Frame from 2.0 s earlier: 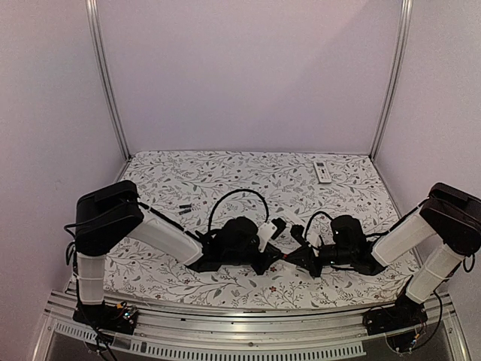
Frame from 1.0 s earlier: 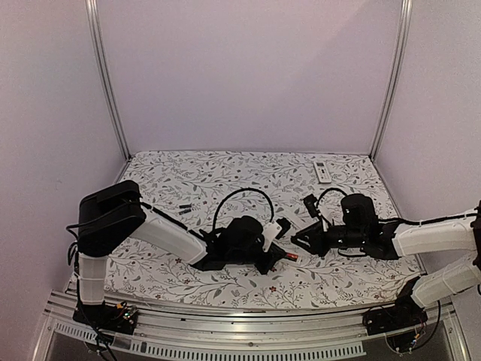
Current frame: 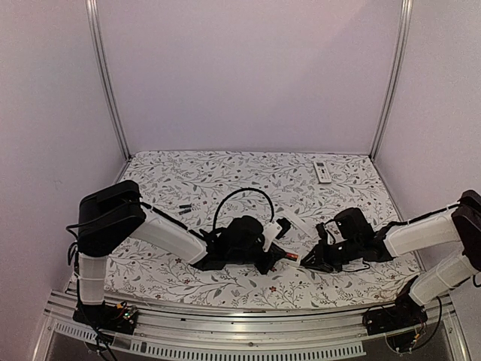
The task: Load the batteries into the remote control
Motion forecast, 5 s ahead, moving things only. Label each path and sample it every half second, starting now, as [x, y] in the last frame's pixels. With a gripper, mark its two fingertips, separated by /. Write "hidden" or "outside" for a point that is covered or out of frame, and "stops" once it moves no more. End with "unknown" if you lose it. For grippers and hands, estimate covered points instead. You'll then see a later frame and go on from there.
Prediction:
long white battery cover: [301, 223] [301, 223] [301, 223] [301, 223] [301, 223] [301, 224] [302, 226] [303, 230] [301, 251] stops
robot's left gripper: [283, 254]/[285, 255] [283, 253]/[285, 255] [286, 254]/[286, 255] [286, 255]/[287, 256] [272, 205]/[284, 217] [227, 199]/[248, 211] [209, 198]/[230, 207] [205, 200]/[225, 209] [204, 202]/[225, 210] stops
robot's right gripper: [301, 263]/[304, 265] [300, 260]/[303, 262] [298, 259]/[299, 260] [298, 258]/[300, 259] [304, 216]/[313, 219] [291, 206]/[304, 204] [282, 214]/[294, 210] [282, 223]/[288, 220] [283, 243]/[293, 236] [283, 227]/[286, 225] [285, 237]/[288, 234]

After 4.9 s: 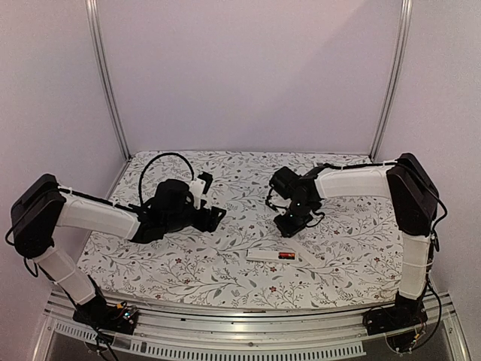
long white battery cover: [301, 251] [301, 251] [301, 252] [303, 234] [286, 190] [277, 183] [274, 180] [267, 177] [260, 176] [261, 181] [264, 172]
robot's left gripper: [205, 203]/[225, 212] [206, 205]/[225, 214] [206, 205]/[225, 214] [207, 200]/[225, 209] [248, 176]/[268, 187] [266, 179]/[277, 184] [275, 179]/[276, 179] [268, 185]/[269, 185] [263, 178]/[263, 179] [264, 186]/[264, 186] [247, 160]/[267, 183]
robot's right gripper: [284, 235]/[288, 233] [285, 237]/[288, 235] [286, 236]/[286, 236] [289, 209]/[289, 209] [278, 160]/[278, 160] [270, 149]/[270, 149] [271, 152]/[271, 152] [269, 156]/[282, 144] [272, 168]/[271, 153] [260, 170]/[260, 168] [266, 150]/[266, 150]

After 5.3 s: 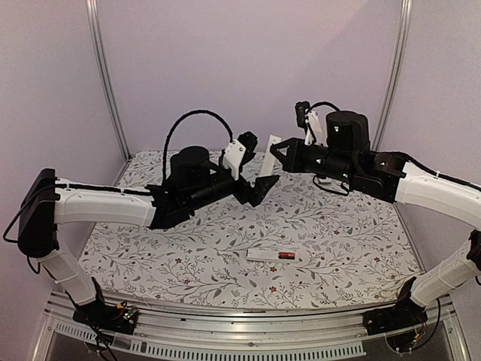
long white battery cover: [268, 162] [271, 161] [271, 162] [265, 166] [267, 168] [267, 171] [271, 201] [278, 238] [278, 249] [274, 253] [274, 252]
robot's left gripper: [254, 156]/[278, 178] [267, 167]/[276, 176] [266, 172]/[273, 178] [264, 175]/[266, 186] [268, 184]/[269, 195] [268, 180]/[269, 193] [230, 167]/[245, 198] [190, 191]/[213, 199] stops
robot's right gripper: [273, 149]/[273, 149] [277, 149]/[278, 149] [263, 149]/[276, 148] [290, 163]/[287, 129] [269, 185]/[261, 158] [263, 177]/[260, 165] [258, 168]/[261, 162] [269, 239]/[272, 232] [263, 250]/[265, 242] [261, 255]/[262, 247] [264, 256]/[265, 247]

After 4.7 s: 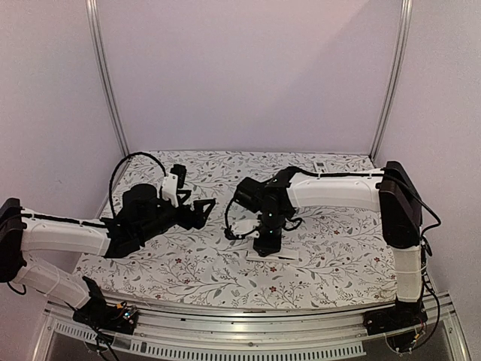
long white battery cover: [274, 253] [274, 250] [274, 249] [274, 248] [274, 248] [274, 248] [274, 248] [275, 243] [276, 233] [278, 224] [268, 219]
robot's left gripper: [190, 193]/[214, 201] [190, 194]/[214, 202] [190, 194]/[213, 203] [189, 197]/[213, 207] [191, 201]/[214, 212] [191, 204]/[214, 215] [191, 204]/[215, 215] [192, 205]/[216, 216] [193, 204]/[216, 216] [200, 204]/[217, 216] [229, 201]/[234, 216]
robot's right gripper: [262, 256]/[263, 247] [263, 256]/[264, 246] [252, 257]/[253, 240] [256, 245]/[256, 221] [256, 256]/[254, 241] [256, 257]/[255, 248] [256, 255]/[255, 249] [255, 253]/[255, 249] [256, 248]/[256, 247] [258, 230]/[258, 230] [240, 212]/[240, 211]

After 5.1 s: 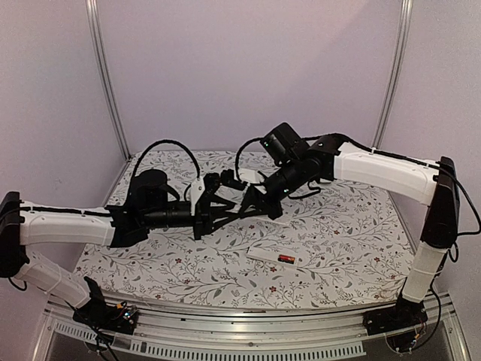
long white battery cover: [265, 219] [264, 219] [263, 216] [266, 219] [272, 225] [274, 236] [270, 240] [268, 241] [269, 232] [273, 210] [266, 202]
robot's left gripper: [236, 207]/[239, 217] [237, 209]/[239, 214] [240, 212]/[240, 212] [240, 221]/[240, 222] [250, 231]/[250, 232] [248, 244]/[248, 245] [247, 243]/[247, 243] [244, 241]/[244, 241] [246, 222]/[243, 248] [196, 180]/[212, 195] [225, 197]/[236, 194]
robot's right gripper: [239, 214]/[239, 214] [240, 216]/[240, 216] [241, 218]/[240, 212] [258, 218]/[255, 199] [267, 223]/[258, 200] [267, 241]/[258, 220] [264, 246]/[257, 234] [264, 248]/[259, 241] [262, 240]/[259, 233] [269, 213]/[271, 205] [260, 204]/[264, 196]

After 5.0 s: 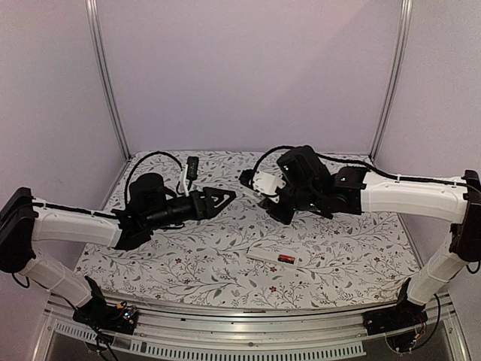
long white battery cover: [266, 202] [265, 202] [265, 201] [267, 201] [268, 201] [267, 202] [266, 202] [268, 219] [271, 247] stops
robot's left gripper: [223, 197]/[234, 194] [242, 194]/[247, 190] [246, 191]/[246, 190] [245, 192]/[245, 192] [246, 192]/[246, 192] [245, 193]/[246, 192] [245, 192]/[245, 192] [227, 198]/[234, 192] [216, 210]/[226, 206] stops
robot's right gripper: [261, 204]/[264, 196] [257, 205]/[261, 197] [257, 202]/[259, 196] [259, 215]/[271, 184] [257, 206]/[268, 183] [258, 207]/[264, 195] [258, 206]/[262, 198] [262, 229]/[265, 221] [266, 254]/[268, 247] stops

